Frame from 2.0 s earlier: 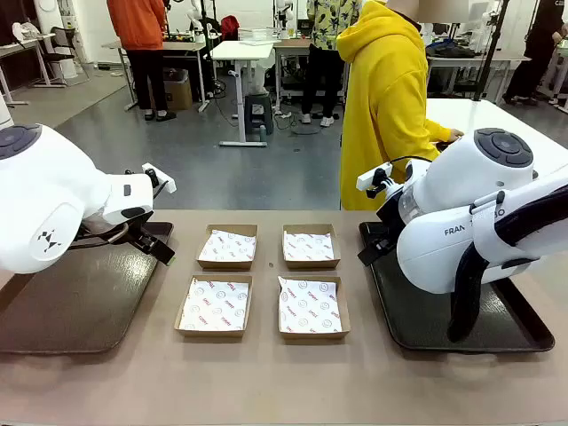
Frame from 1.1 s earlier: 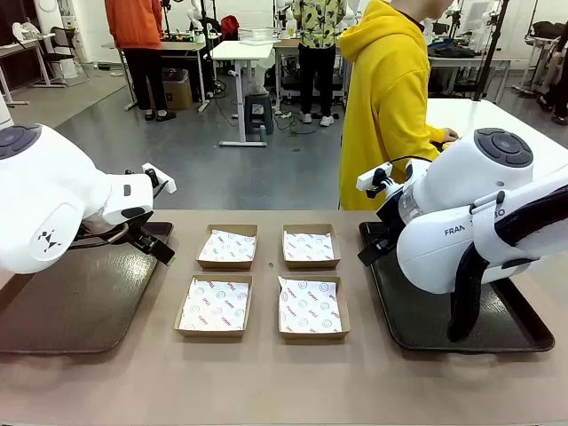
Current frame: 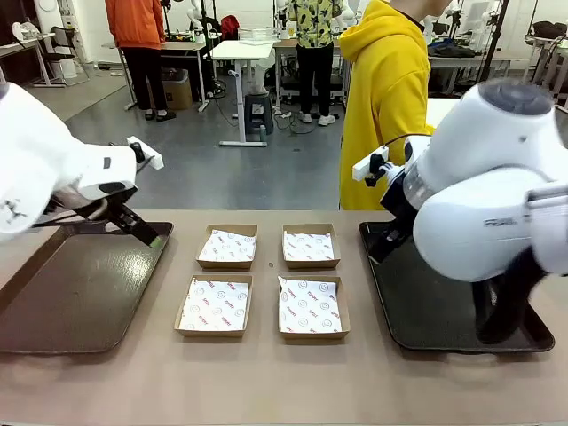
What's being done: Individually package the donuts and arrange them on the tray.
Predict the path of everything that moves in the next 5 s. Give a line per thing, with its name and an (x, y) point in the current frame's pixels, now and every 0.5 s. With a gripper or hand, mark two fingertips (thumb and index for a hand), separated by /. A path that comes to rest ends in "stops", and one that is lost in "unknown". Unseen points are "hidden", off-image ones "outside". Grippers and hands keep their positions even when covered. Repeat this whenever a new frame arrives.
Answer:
small black serving tray: hidden hidden (455, 144) (455, 144) (441, 143) (403, 141) (357, 143) (298, 150) (273, 162) (269, 174) (264, 178)
donut with white drizzle and sprinkles: hidden hidden hidden hidden (453, 144) (407, 141) (350, 142) (286, 149) (257, 163) (252, 175) (247, 179)
red glazed donut: hidden hidden (469, 133) (469, 133) (457, 133) (424, 135) (378, 141) (318, 150) (294, 164) (292, 176) (289, 180)
yellow glazed donut: hidden hidden (449, 132) (440, 132) (424, 130) (399, 129) (363, 131) (313, 138) (294, 150) (293, 159) (288, 162)
chocolate glazed donut: hidden hidden hidden hidden (419, 140) (381, 135) (336, 133) (284, 138) (261, 149) (256, 158) (250, 162)
hand on the left: outside outside outside outside (430, 155)/(424, 163) (371, 144)/(365, 151) (312, 139)/(305, 144) (252, 144)/(245, 148) (222, 155)/(216, 159) (213, 166)/(207, 170) (205, 169)/(199, 174)
hand on the right: outside outside (444, 124)/(453, 124) (440, 124)/(451, 124) (434, 124)/(445, 124) (423, 127)/(432, 128) (393, 136)/(402, 139) (344, 147)/(353, 150) (327, 159)/(336, 163) (330, 169)/(339, 173) (327, 172)/(336, 176)
robot's left gripper: (156, 243)/(127, 222) (109, 239)/(79, 216) (111, 242)/(81, 219) (120, 230)/(93, 221) (88, 177)/(94, 207) (48, 174)/(68, 222) (37, 191)/(49, 238) (41, 201)/(49, 247) stops
robot's right gripper: (402, 232)/(374, 258) (470, 226)/(437, 259) (471, 228)/(437, 261) (465, 233)/(431, 251) (481, 225)/(474, 200) (526, 213)/(557, 162) (513, 269)/(522, 226) (513, 272)/(520, 230) stops

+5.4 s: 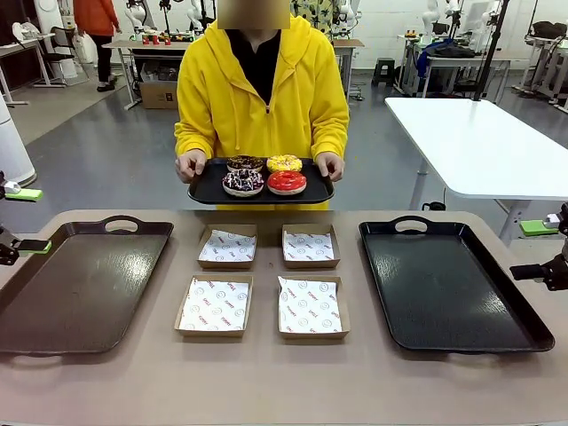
small black serving tray: (261, 181) (258, 173) (275, 167) (278, 165) (280, 163) stops
donut with white drizzle and sprinkles: (243, 183) (240, 174) (258, 170) (261, 167) (264, 165) stops
red glazed donut: (287, 183) (283, 175) (298, 170) (300, 167) (302, 165) stops
yellow glazed donut: (284, 164) (281, 158) (296, 153) (298, 151) (299, 150) stops
chocolate glazed donut: (245, 164) (243, 157) (259, 152) (262, 150) (264, 149) stops
hand on the left: (199, 172)/(193, 178) (198, 163)/(193, 169) (217, 160)/(211, 164) (220, 159)/(215, 164) (223, 159)/(218, 163) stops
hand on the right: (325, 175)/(334, 178) (320, 169)/(329, 172) (333, 162)/(341, 166) stops
robot's left gripper: (41, 201)/(49, 247) (41, 201)/(49, 247) (41, 201)/(49, 247) (46, 200)/(50, 244) (95, 186)/(69, 216) (157, 232)/(112, 236) (192, 285)/(149, 279) (210, 297)/(169, 295) (208, 297)/(167, 295) (199, 301)/(170, 299) (199, 300)/(175, 298)

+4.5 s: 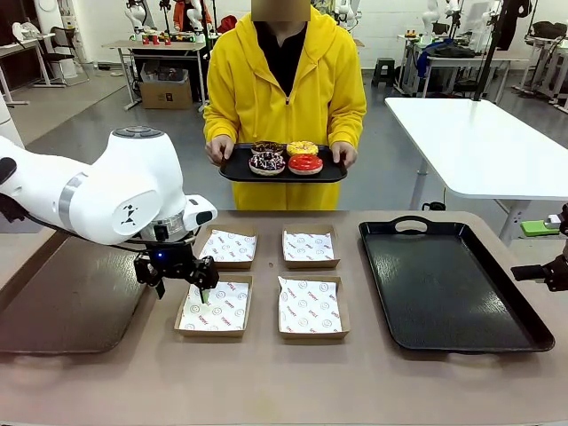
donut with white drizzle and sprinkles: (267, 164) (267, 164) (267, 164) (267, 162) (267, 160) (268, 159) (265, 162) (256, 170) (248, 179) (238, 194) (235, 201)
paper-lined cardboard box: (214, 306) (214, 306) (213, 307) (220, 298) (225, 268) (228, 226) (229, 201) stops
hand on the left: (226, 158)/(220, 162) (226, 158)/(220, 162) (226, 158)/(220, 162) (226, 156)/(221, 161) (230, 150)/(223, 157) (237, 141)/(226, 151) (244, 142)/(230, 154) (254, 156)/(238, 168) (263, 170)/(245, 183) (262, 182)/(247, 193) outside
robot's left gripper: (199, 301)/(170, 299) (199, 300)/(175, 298) (189, 304)/(186, 304) (189, 301)/(188, 301) (199, 243)/(199, 243) (198, 199)/(197, 199) (204, 193)/(203, 193) stops

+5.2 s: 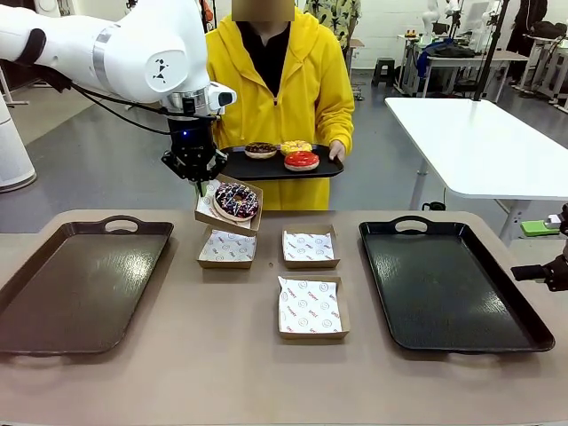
donut with white drizzle and sprinkles: (236, 201) (178, 224) (121, 247) (95, 259) (93, 264) (95, 268) (93, 278) (90, 290) (90, 289) (94, 292) (98, 297)
paper-lined cardboard box: (229, 205) (167, 226) (105, 248) (78, 260) (76, 265) (79, 270) (78, 280) (75, 292) (75, 291) (79, 294) (83, 298)
hand on the left: outside outside (215, 160)/(208, 165) (218, 158)/(211, 163) (222, 156)/(216, 161) stops
robot's left gripper: (202, 194)/(202, 194) (172, 196)/(171, 196) (74, 228)/(73, 228) (43, 254)/(42, 253) (46, 252)/(45, 252) (50, 255)/(50, 255) (48, 272)/(47, 272) (46, 281)/(45, 281) (47, 279)/(46, 279) (47, 281)/(47, 281) (55, 287)/(54, 287)
robot's right gripper: (514, 274)/(521, 231) (483, 240)/(471, 202) (389, 228)/(352, 203) (358, 249)/(318, 234) (361, 247)/(321, 232) (362, 268)/(317, 260) (353, 298)/(306, 297) (360, 308)/(314, 311) (365, 311)/(321, 311) stops

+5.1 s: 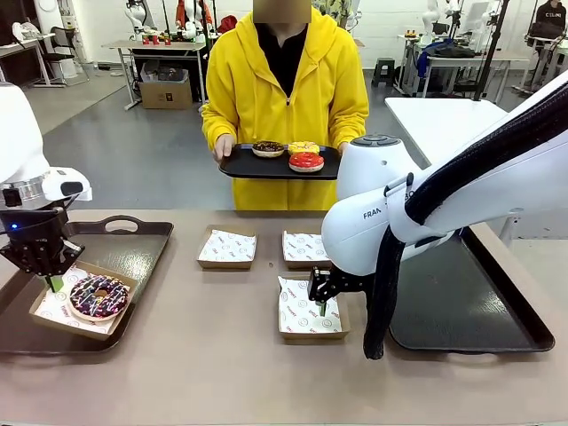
red glazed donut: (306, 162) (306, 162) (306, 162) (306, 162) (306, 162) (304, 162) (303, 162) (301, 161) (298, 162) (296, 158) (292, 143)
paper-lined cardboard box: (83, 299) (87, 304) (88, 309) stops
paper-lined cardboard box: (312, 307) (312, 307) (312, 307) (312, 307) (312, 308) (310, 294) (337, 223) (319, 193) (308, 187) stops
hand on the left: (226, 155)/(220, 161) (226, 155)/(220, 161) (226, 155)/(220, 161) (226, 155)/(220, 161) (226, 155)/(220, 161) (225, 154)/(219, 161) (225, 154)/(218, 160) (220, 148)/(214, 162) (286, 148)/(297, 143) (302, 148)/(308, 157) (298, 143)/(310, 140)
robot's left gripper: (57, 288)/(56, 288) (62, 295)/(62, 295) (82, 292)/(41, 289) (78, 293)/(46, 290) (85, 288)/(37, 285) (92, 262)/(48, 271) (15, 209)/(0, 244) outside stops
robot's right gripper: (367, 312)/(323, 312) (367, 313)/(323, 313) (350, 318)/(337, 318) (348, 321)/(340, 321) (344, 320)/(343, 320) (344, 298)/(343, 298) (373, 227)/(372, 227) (351, 199)/(350, 199) (336, 190)/(336, 190) stops

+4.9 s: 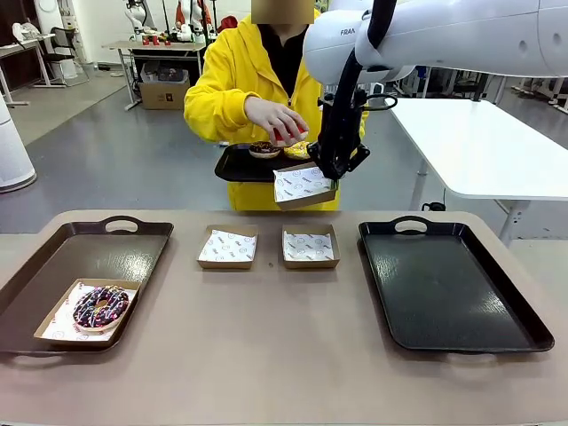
small black serving tray: (279, 164) (280, 165) (275, 165) (265, 165) (255, 166) (258, 166) (264, 166) (277, 165) (283, 163) stops
red glazed donut: (289, 135) (300, 175) (301, 185) (301, 185) (329, 176) (372, 207) (412, 250) (421, 259) (422, 259) (420, 267) (419, 277)
yellow glazed donut: (300, 150) (302, 151) (298, 151) (288, 152) (278, 152) (280, 152) (286, 153) (297, 152) (304, 151) stops
chocolate glazed donut: (264, 150) hidden (260, 152) (253, 152) (242, 153) (244, 153) (250, 153) (262, 151) (268, 150) stops
paper-lined cardboard box: (305, 185) (306, 186) (306, 187) (305, 187) (335, 177) (379, 207) (420, 248) (429, 257) (430, 257) (428, 266) (427, 276)
hand on the left: (295, 138)/(307, 130) (313, 166)/(320, 176) (238, 157)/(237, 178) (201, 155)/(196, 168) (197, 161)/(191, 165) (200, 161)/(193, 165) (205, 161)/(199, 165) (218, 158)/(212, 163) (225, 156)/(219, 161) stops
hand on the right: outside outside outside outside (314, 160)/(321, 163) (319, 161)/(326, 165) (325, 162)/(332, 167) (338, 161)/(343, 166) (344, 160)/(349, 165) stops
robot's left gripper: outside outside outside outside outside (110, 147)/(77, 176) (176, 193)/(137, 198) (200, 218)/(163, 217) (215, 225)/(178, 224) stops
robot's right gripper: (334, 189)/(333, 188) (334, 189)/(333, 188) (334, 189)/(333, 189) (334, 189)/(333, 189) (359, 180)/(358, 180) (458, 207)/(457, 207) (466, 257)/(465, 257) (467, 261)/(466, 261) stops

